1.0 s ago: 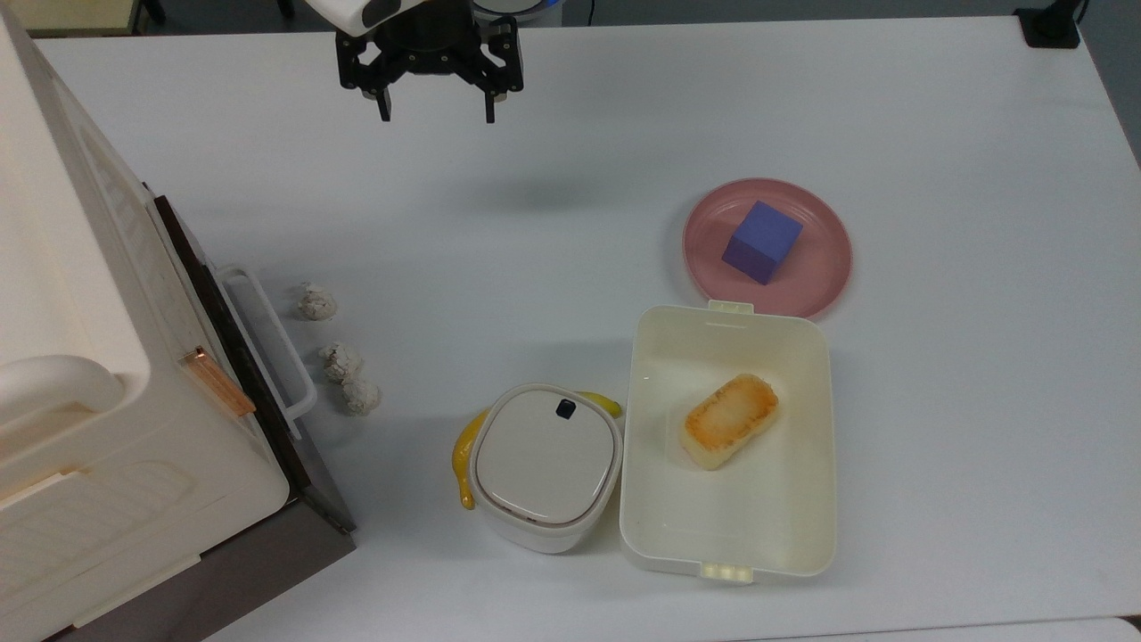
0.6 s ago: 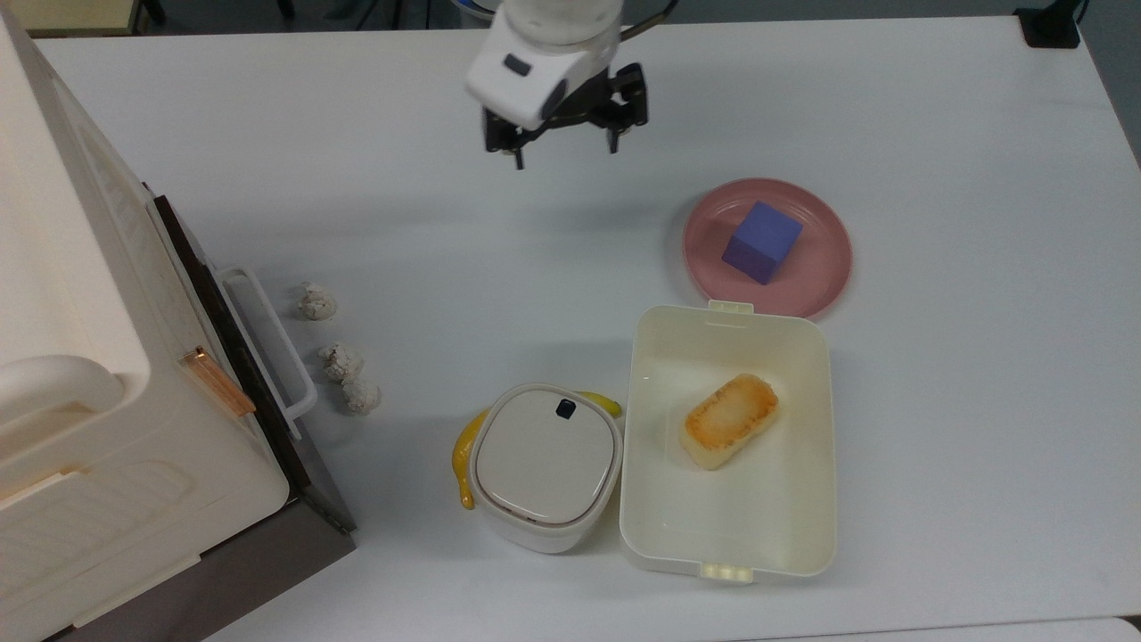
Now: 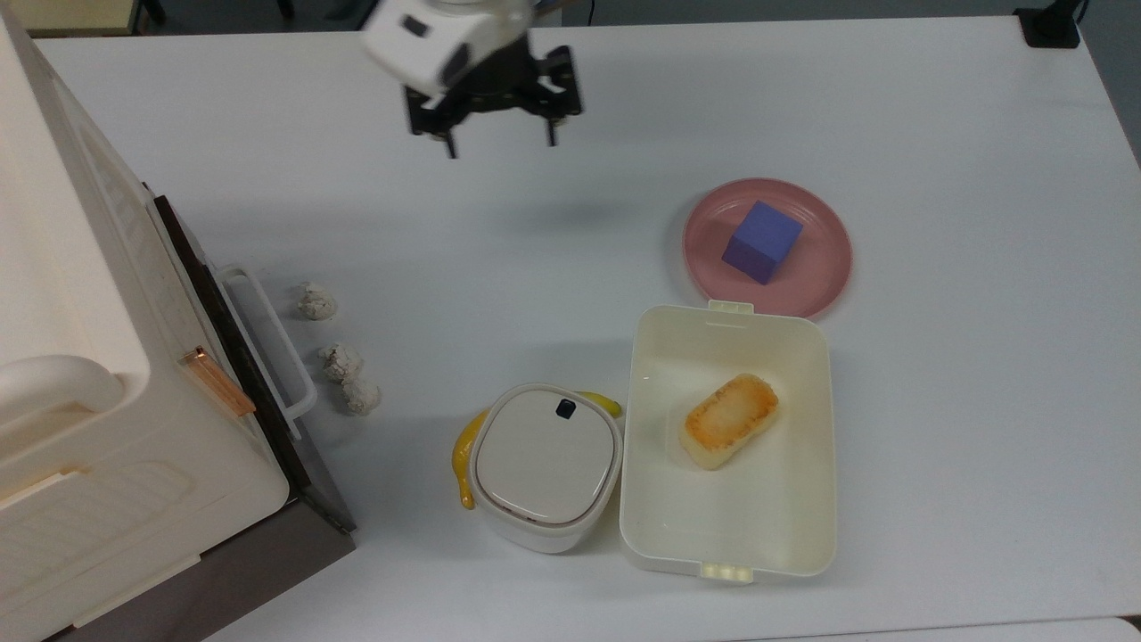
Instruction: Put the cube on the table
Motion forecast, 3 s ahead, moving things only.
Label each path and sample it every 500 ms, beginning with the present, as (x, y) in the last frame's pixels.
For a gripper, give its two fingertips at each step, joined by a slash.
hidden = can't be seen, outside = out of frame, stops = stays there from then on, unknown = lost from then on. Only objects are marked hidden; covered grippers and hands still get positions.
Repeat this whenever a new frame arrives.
blue cube: (761, 241) (761, 241) (761, 241) (762, 237) (747, 221) (590, 222) (502, 216)
gripper: (458, 153)/(550, 141) (634, 160)/(706, 127) (697, 224)/(751, 184) (721, 255)/(759, 220) (727, 218)/(757, 195) (542, 226)/(584, 209) (445, 233)/(522, 213)

